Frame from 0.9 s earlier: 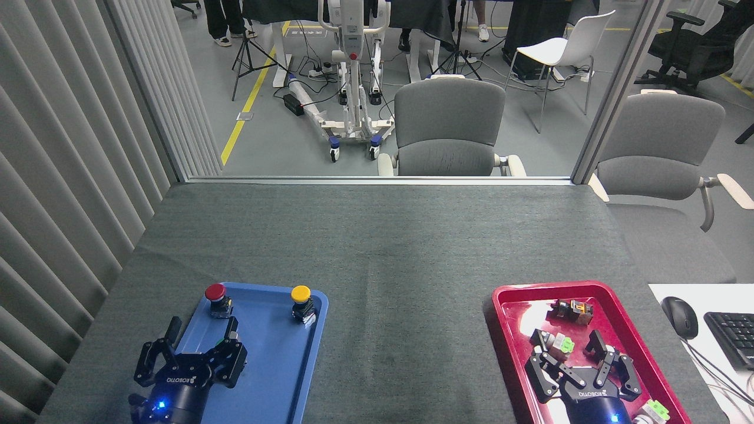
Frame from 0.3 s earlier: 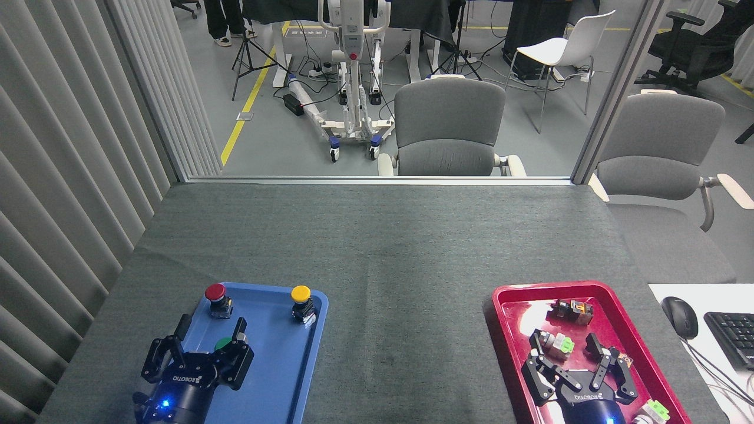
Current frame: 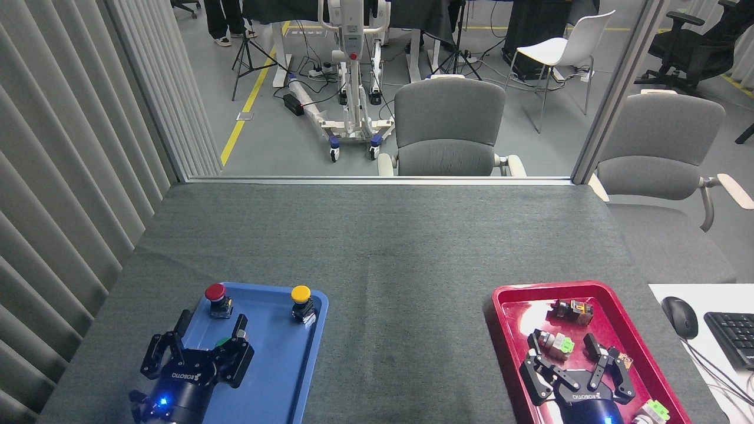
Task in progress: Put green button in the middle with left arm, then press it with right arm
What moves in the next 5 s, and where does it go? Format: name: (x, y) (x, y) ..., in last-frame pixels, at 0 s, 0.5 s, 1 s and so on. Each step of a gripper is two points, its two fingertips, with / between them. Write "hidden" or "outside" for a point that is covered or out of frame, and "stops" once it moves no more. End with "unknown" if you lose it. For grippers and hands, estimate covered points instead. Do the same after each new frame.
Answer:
green push button: (229, 355) (229, 355) (229, 355) (229, 355) (230, 355) (244, 358) (273, 327) (419, 338) (411, 345) stops
robot's left gripper: (188, 307)/(239, 311) (194, 318)/(244, 322) (194, 331)/(242, 337) (209, 336)/(250, 348) (215, 343)/(252, 354) (255, 359)/(255, 359) (279, 317)/(279, 317) (428, 344)/(428, 344) (394, 334)/(430, 360) (380, 331)/(420, 356) (227, 325)/(276, 333)
robot's right gripper: (585, 333)/(533, 335) (586, 333)/(533, 335) (580, 336)/(528, 338) (573, 337)/(522, 339) (570, 337)/(519, 339) (569, 336)/(518, 339) (571, 336)/(520, 339) (572, 336)/(521, 339) (567, 336)/(519, 338) (543, 332)/(505, 335) (463, 320)/(460, 320)

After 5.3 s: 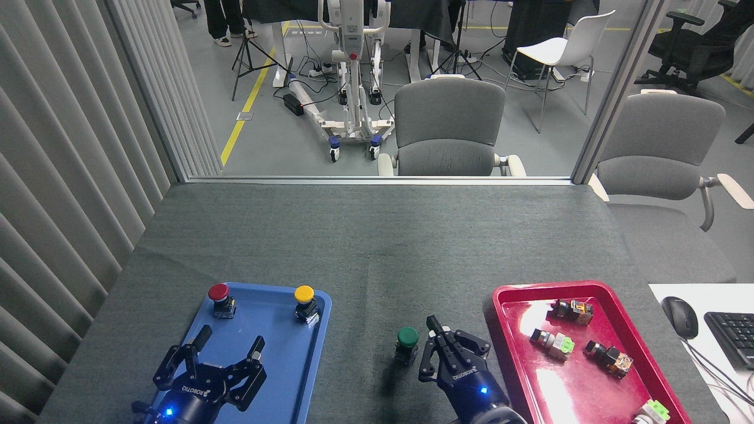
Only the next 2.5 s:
robot's left gripper: (211, 324)/(259, 333) (196, 323)/(243, 326) (177, 328)/(229, 329) (177, 323)/(228, 326) (177, 322)/(228, 322) (171, 323)/(222, 323)
robot's right gripper: (428, 319)/(428, 319) (396, 328)/(396, 328) (400, 331)/(400, 331) (408, 304)/(405, 305) (505, 319)/(457, 325) (557, 355)/(507, 357)

